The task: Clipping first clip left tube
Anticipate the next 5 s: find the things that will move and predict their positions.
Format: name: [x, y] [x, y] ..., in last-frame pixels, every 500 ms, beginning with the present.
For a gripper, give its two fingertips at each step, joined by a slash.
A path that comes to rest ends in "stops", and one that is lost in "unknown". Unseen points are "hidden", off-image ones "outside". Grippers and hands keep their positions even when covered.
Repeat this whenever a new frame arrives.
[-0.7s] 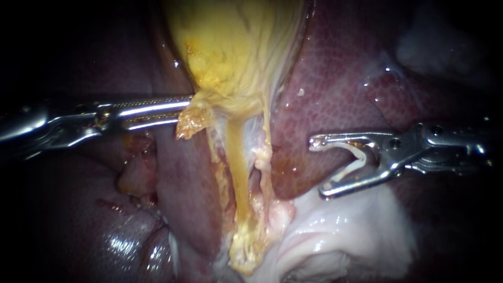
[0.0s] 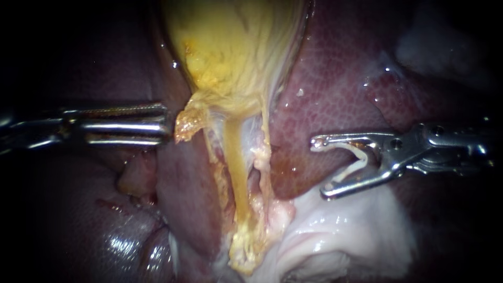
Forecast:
white surgical clip: [347, 161] [347, 161] [343, 163] [322, 173] [301, 183] [271, 193] [252, 198] [246, 206] [240, 217] [230, 225] [222, 228]
yellow cystic duct: [238, 173] [238, 173] [236, 173] [228, 172] [219, 171] [218, 172] [217, 172] [217, 172] [215, 170] [216, 169] [219, 172]
left gripper: [167, 108]/[173, 134] [180, 98]/[188, 133] [188, 91]/[198, 131] [180, 94]/[187, 119] [171, 98]/[175, 108] [172, 103]/[176, 111] [174, 107]/[178, 115] [174, 107]/[177, 114] [173, 97]/[176, 105] [179, 90]/[183, 97] [187, 93]/[191, 101]
right gripper: [311, 144]/[321, 195] [310, 143]/[321, 195] [306, 145]/[316, 196] [286, 155]/[295, 205] [266, 165]/[274, 214] [242, 176]/[246, 224] [229, 182]/[228, 228] [226, 189]/[222, 236] [215, 202]/[219, 247] [200, 213]/[211, 255] [193, 222]/[201, 249]

